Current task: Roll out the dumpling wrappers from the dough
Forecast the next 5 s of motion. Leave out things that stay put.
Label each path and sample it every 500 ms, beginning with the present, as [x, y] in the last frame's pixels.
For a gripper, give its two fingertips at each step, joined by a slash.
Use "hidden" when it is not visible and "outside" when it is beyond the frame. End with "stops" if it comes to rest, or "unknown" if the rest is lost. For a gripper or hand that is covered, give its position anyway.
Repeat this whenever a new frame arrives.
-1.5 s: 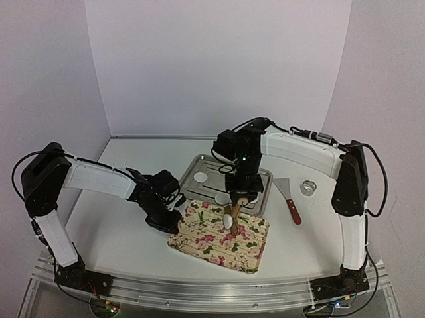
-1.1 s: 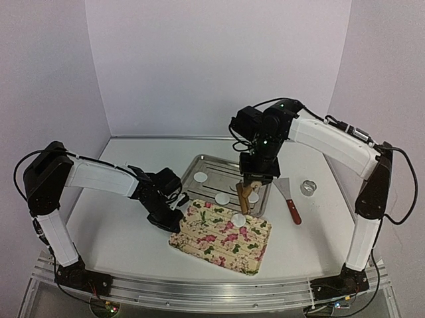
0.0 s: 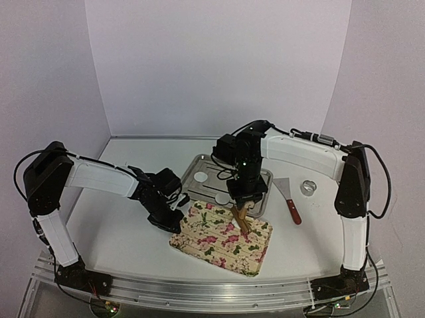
wooden dough roller: [242, 217] [240, 219] [238, 220] [236, 221] [233, 223] [219, 233] [211, 232] [216, 211] [223, 201] [228, 198] [231, 203]
white dough piece: [238, 222] [236, 224] [234, 225] [232, 226] [231, 227] [230, 227] [229, 228] [227, 227] [228, 227] [230, 227] [225, 229]
round dumpling wrapper: [201, 177] [201, 177] [201, 177] [201, 177] [201, 177] [201, 177] [201, 177] [201, 177] [201, 177] [202, 174] [208, 169]
round dumpling wrapper: [222, 198] [222, 198] [222, 198] [222, 198] [222, 198] hidden hidden [223, 198] [223, 198] [224, 196] [227, 190]
left gripper: [177, 234]/[181, 232] [176, 234]/[180, 232] [175, 235]/[179, 233] [175, 235]/[179, 233] [174, 235]/[178, 233] [175, 235]/[179, 233] [172, 235]/[178, 233] [161, 236]/[173, 235] [159, 243]/[171, 242] [166, 241]/[172, 240] [167, 219]/[171, 219]
right gripper: [238, 209]/[248, 211] [238, 209]/[247, 211] [236, 210]/[246, 212] [234, 211]/[244, 213] [232, 212]/[242, 214] [218, 221]/[228, 223] [211, 221]/[221, 222] [215, 203]/[224, 203] [222, 196]/[230, 194] [228, 193]/[236, 192] [231, 196]/[239, 196]

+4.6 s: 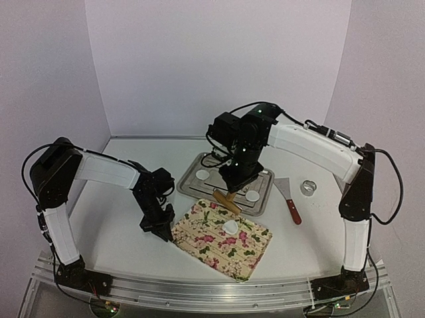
wooden dough roller: [229, 198] [231, 203] [226, 211] [224, 211] [219, 219] [216, 227] [215, 233] [215, 235] [215, 237] [211, 235] [208, 225]
floral board: [221, 239] [213, 237] [209, 237] [214, 238] [205, 238] [199, 239] stops
white dough piece: [230, 227] [224, 229] [221, 230] [225, 231] [219, 237] [215, 241] stops
round dumpling wrapper: [203, 174] [209, 168] [209, 168] [209, 168] [209, 168] [209, 168] hidden hidden hidden hidden [209, 168]
left gripper: [167, 241]/[172, 240] [167, 216]/[171, 215] [162, 211]/[173, 213] [170, 226]/[177, 225] [174, 222]/[178, 220] [175, 218]/[179, 217] [176, 216]/[180, 215] stops
right gripper: [229, 193]/[237, 192] [232, 197]/[240, 196] [227, 204]/[235, 203] [224, 205]/[232, 204] [220, 212]/[228, 211] [217, 220]/[225, 218] [216, 224]/[224, 223] [216, 228]/[224, 226] [216, 228]/[224, 227] [213, 225]/[221, 224] [211, 215]/[220, 214]

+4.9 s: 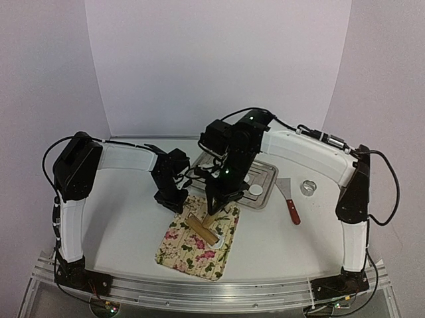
wooden dough roller: [206, 225] [214, 226] [222, 228] [220, 229] [220, 231] [218, 232] [217, 234] [215, 237] [212, 239] [208, 242] [205, 244]
white dough piece: [216, 242] [216, 241] [216, 241] [215, 241] [214, 242] [213, 244] [212, 245] [210, 246] [209, 249] [206, 251] [205, 252]
left gripper: [178, 213]/[182, 212] [172, 219]/[179, 219] [165, 225]/[175, 225] [170, 227]/[175, 226] stops
right gripper: [209, 215]/[218, 213] [215, 216]/[224, 215] [222, 217]/[230, 216] [220, 218]/[229, 217] [221, 221]/[230, 221] [220, 222]/[229, 222] [219, 224]/[228, 224] [218, 225]/[226, 226] [215, 228]/[224, 228] [212, 231]/[221, 231] [209, 232]/[218, 233]

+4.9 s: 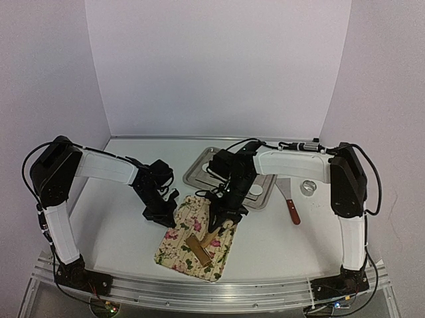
wooden dough roller: [205, 244] [202, 245] [199, 246] [212, 233] [216, 232] [205, 233] [199, 229] [199, 233] [199, 240] [187, 230] [209, 239]
left gripper: [171, 227]/[175, 226] [172, 227]/[176, 226] [173, 227]/[177, 225] [173, 225]/[178, 224] [174, 225]/[179, 223] [174, 225]/[179, 223] [174, 225]/[179, 223] [174, 225]/[179, 223] [174, 225]/[179, 223] [174, 225]/[179, 223] [166, 217]/[178, 217]
right gripper: [210, 232]/[218, 233] [206, 234]/[215, 234] [203, 236]/[212, 235] [215, 223]/[224, 223] [217, 223]/[226, 222] [205, 226]/[213, 224] [200, 223]/[208, 221] [200, 228]/[208, 226] [199, 234]/[207, 233] [188, 223]/[196, 222] [208, 233]/[216, 231]

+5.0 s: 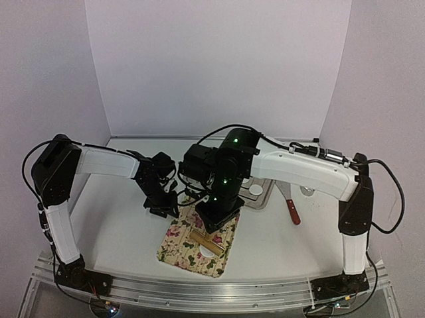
wooden dough roller: [209, 239] [206, 244] [206, 242] [214, 234] [221, 229] [220, 229] [219, 231] [217, 231] [215, 231] [215, 231] [222, 230]
floral board: [200, 234] [200, 234] [200, 234] [203, 231] [206, 225] stops
white dough piece: [208, 248] [209, 248] [209, 248] [211, 245] [212, 239] [212, 238] [211, 238] [211, 238] [210, 238] [209, 238] [214, 236]
left gripper: [166, 217]/[178, 217] [162, 229]/[174, 228] [162, 236]/[172, 235] [169, 232]/[175, 231] [175, 223]/[179, 221] stops
right gripper: [208, 233]/[216, 231] [205, 238]/[213, 236] [205, 235]/[213, 233] [216, 224]/[225, 224] [226, 216]/[236, 218] [225, 217]/[235, 220] [225, 219]/[235, 222] [223, 220]/[233, 223] [222, 221]/[231, 223] [223, 222]/[233, 224] [231, 220]/[240, 224]

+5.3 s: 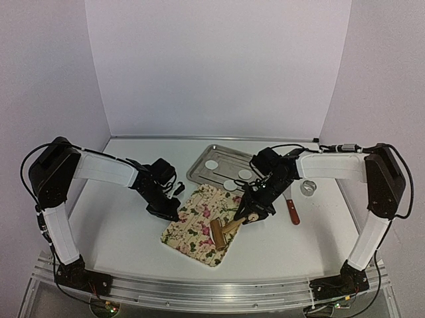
wooden dough roller: [226, 229] [224, 228] [223, 226] [221, 225] [221, 223] [224, 222] [223, 221] [217, 221] [220, 221] [203, 224] [218, 209]
floral board: [206, 225] [204, 223] [203, 222] [202, 221] [202, 220] [201, 220] [201, 219] [200, 219] [200, 219] [198, 220] [189, 223]
white dough piece: [216, 234] [215, 233] [214, 232] [213, 231] [213, 230] [216, 228] [215, 227] [210, 228] [214, 226] [205, 228] [204, 226]
left gripper: [175, 221]/[179, 220] [173, 221]/[177, 219] [172, 220]/[176, 219] [172, 220]/[176, 218] [171, 219]/[175, 217] [171, 219]/[175, 217] [170, 219]/[174, 217] [169, 219]/[173, 217] [169, 220]/[173, 218] [165, 223]/[171, 222] [153, 235]/[162, 234]
right gripper: [235, 219]/[244, 224] [233, 217]/[241, 222] [231, 215]/[240, 220] [229, 214]/[238, 218] [228, 212]/[237, 217] [230, 210]/[239, 215] [228, 210]/[237, 214] [222, 211]/[232, 214] [225, 209]/[234, 213] [208, 213]/[218, 215] [220, 199]/[230, 201]

